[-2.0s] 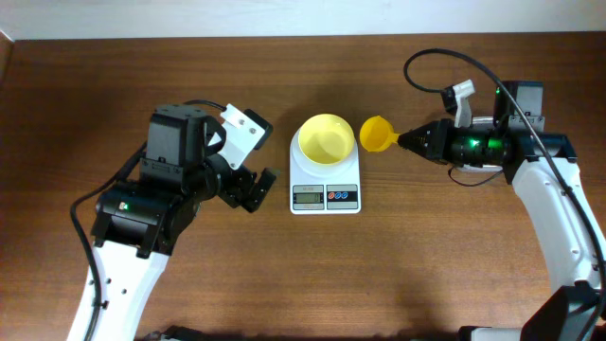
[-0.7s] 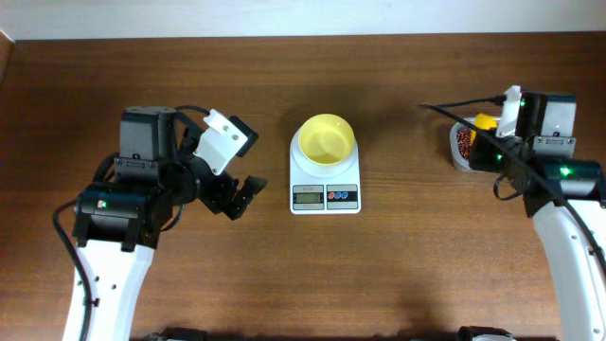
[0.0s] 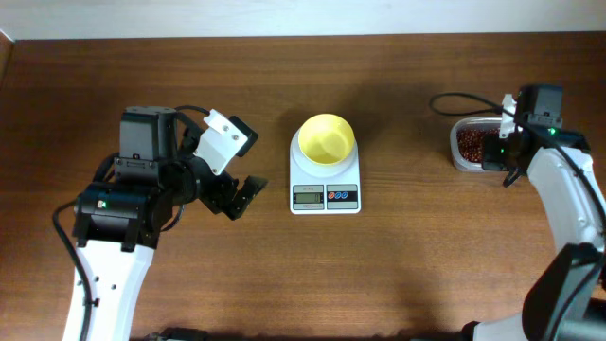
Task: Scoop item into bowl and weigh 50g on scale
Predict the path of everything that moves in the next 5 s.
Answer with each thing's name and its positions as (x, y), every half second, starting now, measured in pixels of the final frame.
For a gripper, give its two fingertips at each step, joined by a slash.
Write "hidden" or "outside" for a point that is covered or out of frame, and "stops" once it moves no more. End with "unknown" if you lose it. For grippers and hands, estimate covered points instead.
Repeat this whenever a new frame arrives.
yellow measuring scoop: hidden hidden (488, 151) (487, 150) (492, 149) (492, 148) (503, 145) (459, 133) (401, 120) (354, 121) (341, 117)
robot's right gripper: (499, 156)/(499, 157) (479, 158)/(480, 158) (488, 159)/(488, 159) (483, 161)/(483, 161) (502, 159)/(502, 159) (502, 157)/(502, 157) (518, 158)/(518, 158) (499, 145)/(499, 145) (420, 132)/(420, 132) (372, 133)/(372, 133) (362, 130)/(362, 129)

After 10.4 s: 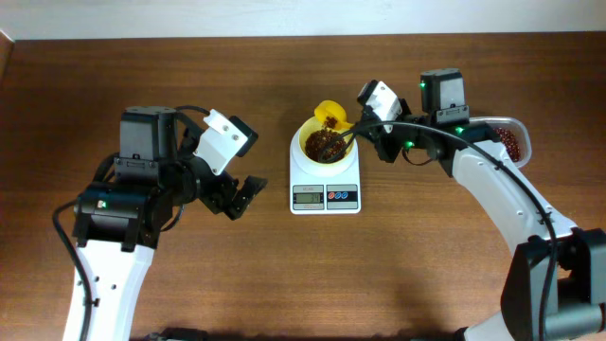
yellow measuring scoop: (332, 116) (335, 114) (332, 116) (423, 76) (506, 126) (481, 144) (494, 136) (435, 125) (373, 116) (359, 113) (345, 111)
robot's right gripper: (354, 128)/(354, 128) (356, 127)/(356, 127) (354, 128)/(354, 128) (416, 99)/(416, 98) (508, 151)/(508, 151) (483, 157)/(483, 157) (512, 153)/(512, 153) (464, 132)/(464, 132) (375, 128)/(375, 128) (366, 125)/(366, 125) (367, 125)/(367, 125)

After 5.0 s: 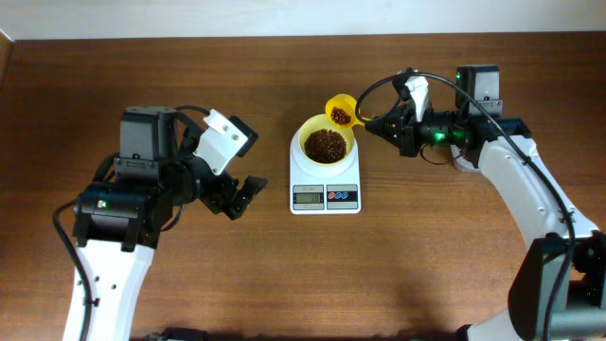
yellow measuring scoop: (345, 111) (339, 115) (333, 116) (342, 96) (374, 93) (435, 123) (485, 146) (488, 144) (469, 124) (393, 118) (349, 119)
robot's right gripper: (367, 125)/(367, 125) (361, 127)/(361, 127) (354, 127)/(354, 127) (351, 125)/(351, 125) (412, 83)/(412, 83) (510, 144)/(510, 144) (489, 158)/(489, 158) (481, 154)/(481, 154) (500, 139)/(500, 139) (391, 131)/(391, 131) (364, 130)/(364, 130)

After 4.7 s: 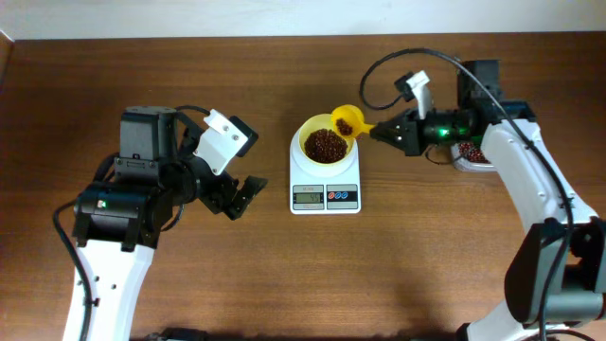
yellow measuring scoop: (351, 122) (347, 116) (343, 113) (337, 119) (339, 118) (346, 112) (340, 114) (332, 119) (331, 118) (334, 115) (335, 113)
robot's right gripper: (371, 132)/(372, 132) (359, 128)/(359, 128) (362, 126)/(362, 126) (356, 133)/(356, 132) (352, 134)/(352, 134) (358, 129)/(358, 129) (358, 127)/(358, 127) (349, 131)/(349, 131) (355, 126)/(355, 126) stops

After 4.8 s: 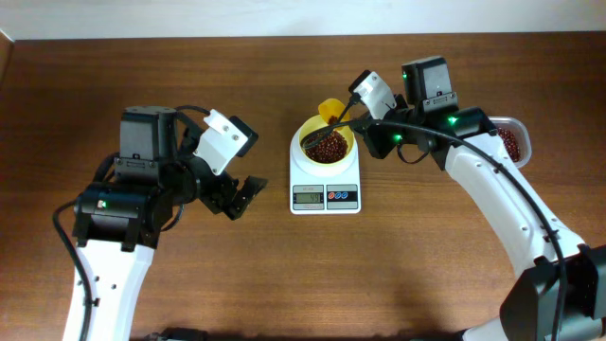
yellow measuring scoop: (335, 114) (334, 113) (326, 120) (332, 118) (335, 117) (334, 117) (333, 117) (328, 119) (330, 106) (408, 98) (504, 123)
robot's right gripper: (353, 127)/(353, 127) (352, 126)/(352, 126) (344, 133)/(344, 133) (353, 130)/(353, 130) (353, 130)/(353, 130) (349, 129)/(349, 129) (351, 129)/(351, 129) (349, 130)/(349, 130) (342, 131)/(342, 131) (412, 90)/(412, 90) (517, 139)/(517, 139)

